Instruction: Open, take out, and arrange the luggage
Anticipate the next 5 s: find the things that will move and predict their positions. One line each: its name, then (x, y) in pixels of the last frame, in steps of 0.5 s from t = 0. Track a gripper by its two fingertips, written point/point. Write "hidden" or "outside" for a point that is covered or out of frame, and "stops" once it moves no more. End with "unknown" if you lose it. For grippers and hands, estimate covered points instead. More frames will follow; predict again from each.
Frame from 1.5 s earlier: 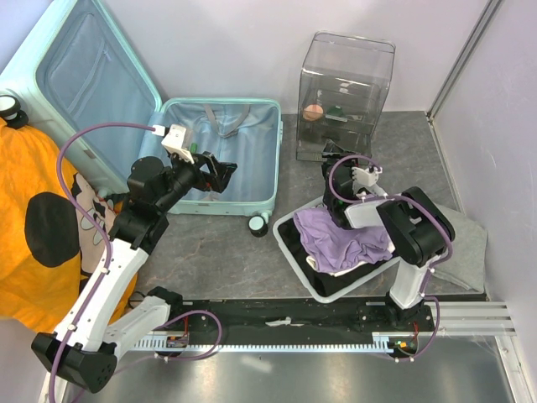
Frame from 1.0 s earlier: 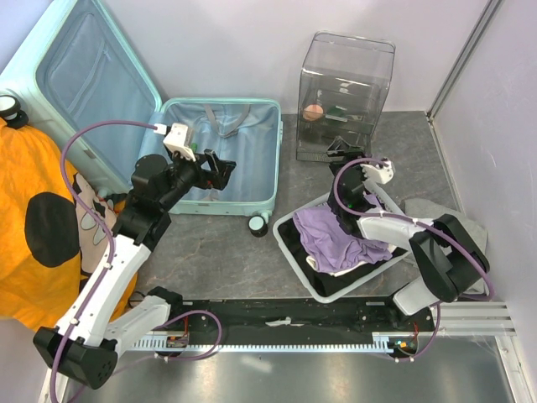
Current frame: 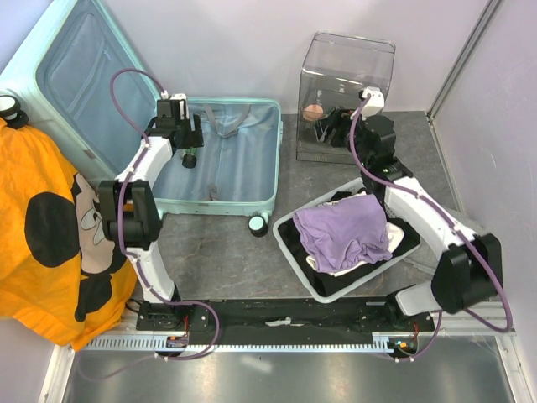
small dark brown jar: (190, 161) (190, 161) (190, 161) (211, 167) (262, 178) (268, 182) (267, 184) (268, 179) (268, 174) (294, 142) (307, 139)
robot's left gripper: (179, 143)/(201, 141) (184, 157)/(198, 156) (185, 160)/(197, 159) (203, 142)/(215, 142) (264, 171)/(271, 179) (268, 175)/(274, 185) (264, 178)/(271, 188) (260, 176)/(268, 186) (253, 165)/(270, 186) (205, 134)/(229, 149) (203, 143)/(225, 149)
robot's right gripper: (315, 121)/(333, 122) (311, 140)/(328, 139) (311, 149)/(327, 149) (297, 144)/(311, 144) (277, 154)/(288, 156) (266, 171)/(277, 172) (259, 181)/(269, 182) (256, 181)/(261, 181) (252, 173)/(257, 174) (291, 137)/(300, 138) (308, 127)/(321, 126)

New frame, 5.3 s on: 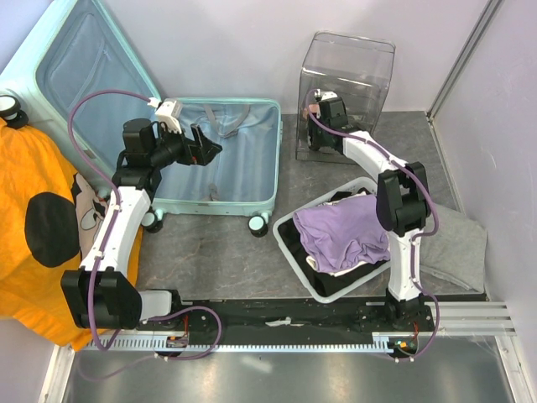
small green tube: hidden hidden hidden hidden hidden (192, 150) (192, 150) (192, 150) (194, 145) (214, 144) (235, 153)
robot's left gripper: (199, 143)/(221, 147) (198, 143)/(219, 146) (197, 143)/(219, 145) (195, 144)/(216, 146) (186, 136)/(205, 134) (184, 143)/(193, 142) (185, 150)/(192, 149) (189, 155)/(196, 154) (198, 149)/(198, 149) (209, 116)/(209, 116) (242, 165)/(242, 165)
robot's right gripper: (310, 140)/(323, 139) (310, 139)/(322, 138) (309, 142)/(323, 140) (306, 141)/(324, 138) (306, 113)/(324, 110) (308, 134)/(324, 130) (306, 136)/(322, 133) (306, 138)/(321, 135) (309, 139)/(325, 136) (297, 130)/(310, 128) (263, 145)/(271, 144)

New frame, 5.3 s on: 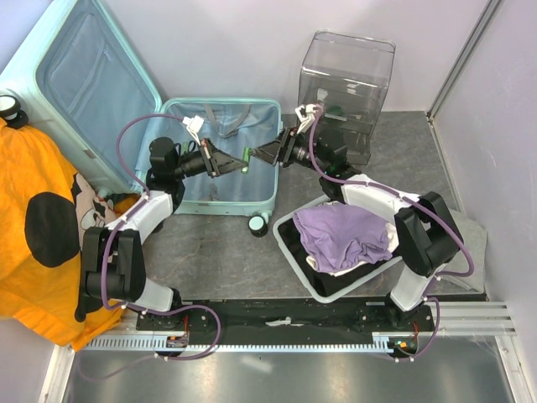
small green tube: (246, 160) (246, 160) (247, 159) (267, 150) (312, 128) hidden hidden (324, 145) stops
robot's left gripper: (246, 163)/(246, 163) (246, 164)/(246, 164) (246, 164)/(247, 164) (225, 155)/(239, 158) (178, 152)/(206, 155) (177, 156)/(205, 159) (178, 157)/(205, 160) (178, 158)/(206, 161) (181, 162)/(207, 164) (182, 156)/(206, 157) (181, 153)/(191, 153)
robot's right gripper: (251, 152)/(259, 151) (247, 154)/(253, 152) (244, 157)/(245, 157) (275, 137)/(277, 137) (312, 121)/(314, 120) (326, 133)/(329, 132) (329, 142)/(333, 140) (325, 144)/(336, 140) (325, 120)/(336, 118) (332, 100)/(344, 99) (319, 102)/(328, 100)

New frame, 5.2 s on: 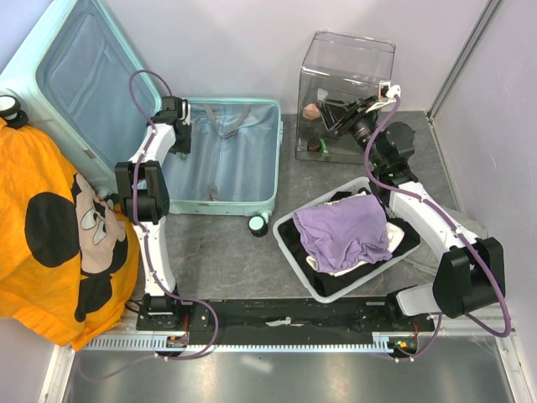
small green tube: (185, 150) (185, 150) (185, 149) (185, 150) hidden (216, 137) (240, 150) (247, 154) (264, 142) hidden hidden
robot's left gripper: (177, 152)/(186, 153) (178, 157)/(186, 158) (182, 153)/(190, 153) (187, 154)/(191, 154) (190, 153)/(192, 153) (216, 148)/(219, 148) (245, 165)/(246, 165) (248, 164)/(248, 165) (237, 160)/(248, 163) (212, 153)/(230, 155) (212, 155)/(230, 156)
robot's right gripper: (318, 102)/(327, 100) (313, 105)/(321, 104) (309, 108)/(317, 106) (309, 107)/(316, 105) (308, 106)/(316, 105) (301, 106)/(311, 107) (249, 140)/(252, 139) (245, 147)/(245, 146) (252, 146)/(254, 145) (319, 123)/(324, 121) (335, 131)/(339, 130)

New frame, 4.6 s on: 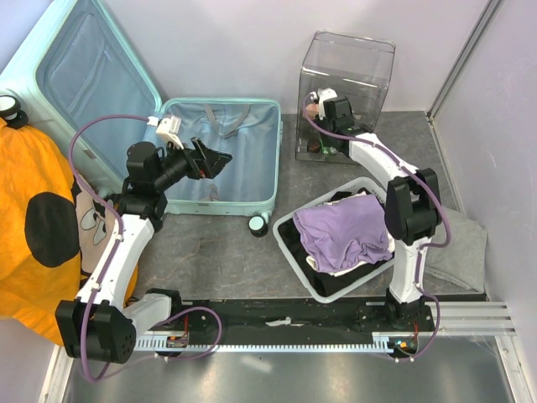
clear plastic drawer: (333, 144) (333, 144) (333, 144) (333, 144) (333, 144) (333, 144) (333, 140) (334, 130) (335, 128) stops
robot's right gripper: (326, 137)/(331, 135) (334, 132)/(338, 130) (330, 141)/(334, 139) (326, 141)/(338, 136) (313, 126)/(323, 124) (301, 161)/(309, 159) (307, 160)/(314, 159) (311, 143)/(318, 142) (324, 141)/(331, 139) (327, 137)/(336, 133) (326, 146)/(340, 141)

